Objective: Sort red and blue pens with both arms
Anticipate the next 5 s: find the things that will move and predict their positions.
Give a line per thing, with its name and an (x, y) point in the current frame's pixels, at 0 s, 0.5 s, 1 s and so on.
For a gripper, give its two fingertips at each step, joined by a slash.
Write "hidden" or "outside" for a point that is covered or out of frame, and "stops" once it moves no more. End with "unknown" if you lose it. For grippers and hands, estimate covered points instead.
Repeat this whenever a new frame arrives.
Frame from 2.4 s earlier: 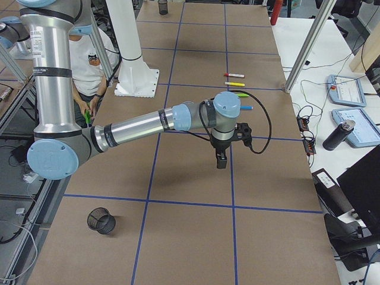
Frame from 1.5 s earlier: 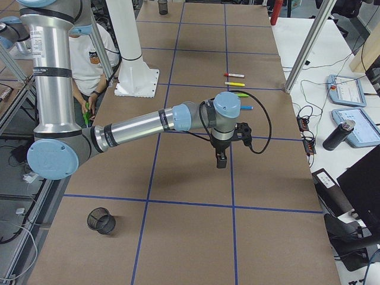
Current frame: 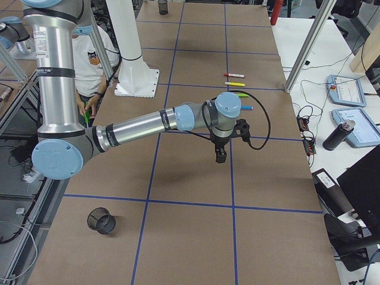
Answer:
robot's left gripper: outside outside (217, 2)/(215, 5) (222, 21)/(219, 26) (231, 39)/(228, 45) (233, 56)/(230, 63) (236, 65)/(234, 73) (237, 68)/(235, 76) (238, 70)/(237, 77) (238, 72)/(237, 78) (238, 74)/(237, 79)

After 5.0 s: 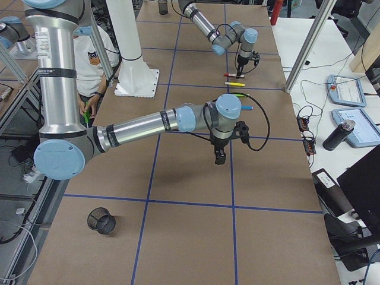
white pen with red cap: (234, 75) (234, 75) (236, 74) (237, 72) (237, 67) (230, 46) (224, 26) (218, 11) hidden hidden hidden
robot's left gripper: (238, 74)/(237, 79) (237, 75)/(236, 79) (236, 77)/(236, 78) (239, 75)/(239, 77) (239, 68)/(239, 69) (233, 52)/(233, 53) (225, 23)/(225, 24) (216, 5)/(216, 6) outside outside outside
robot's right gripper: (213, 145)/(217, 162) (213, 145)/(217, 163) (213, 146)/(217, 164) (213, 146)/(218, 163) (216, 145)/(220, 163) (220, 142)/(224, 159) (224, 133)/(227, 150) (227, 131)/(230, 147) stops

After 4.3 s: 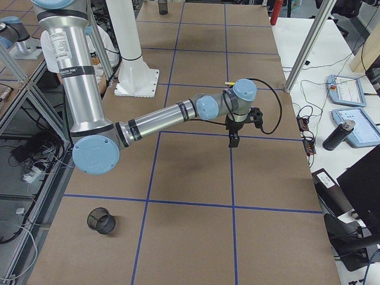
robot's left gripper: outside outside outside outside outside outside outside outside outside outside (227, 5)/(228, 9)

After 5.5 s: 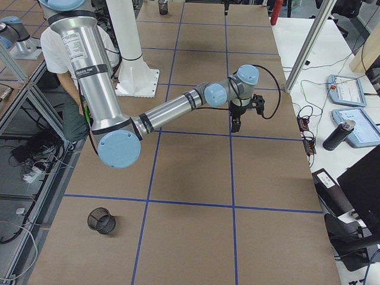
robot's left gripper: (224, 12)/(224, 17) (222, 12)/(219, 16) (218, 11)/(215, 15) stops
robot's right gripper: (232, 116)/(233, 131) (235, 106)/(235, 119) (242, 103)/(241, 115) (246, 100)/(246, 111) (246, 100)/(247, 110) (244, 101)/(244, 110) (243, 103)/(243, 110) (242, 104)/(242, 110) (241, 105)/(242, 110) stops

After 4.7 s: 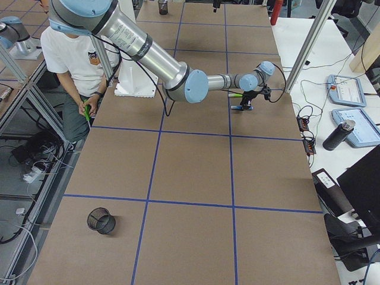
blue pen: (242, 107) (242, 107) (243, 106) (250, 105) (249, 112) (243, 128) (234, 155) (225, 181) (190, 193) (157, 204) (133, 206)
robot's right gripper: (241, 106)/(241, 110) (240, 107)/(241, 110) (242, 106)/(242, 108) (249, 104)/(249, 106) (251, 110)/(251, 112) (242, 125)/(242, 128) (238, 151)/(237, 154) (225, 179)/(225, 183) (194, 194)/(194, 199) (159, 203)/(158, 207) (134, 205)/(132, 209)

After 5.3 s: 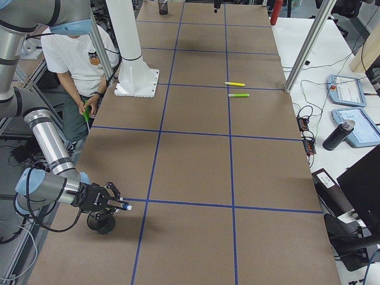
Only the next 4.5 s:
blue pen: (121, 207) (111, 207) (108, 209) (105, 212) (103, 214) (95, 214) (95, 215) hidden hidden hidden
robot's right gripper: (125, 204)/(124, 209) (118, 205)/(116, 209) (113, 206)/(112, 210) (114, 208)/(112, 212) (111, 215)/(109, 219) (102, 215)/(99, 219) (101, 214)/(98, 218) (105, 205)/(91, 225) (123, 216)/(110, 241) (170, 215)/(165, 241)

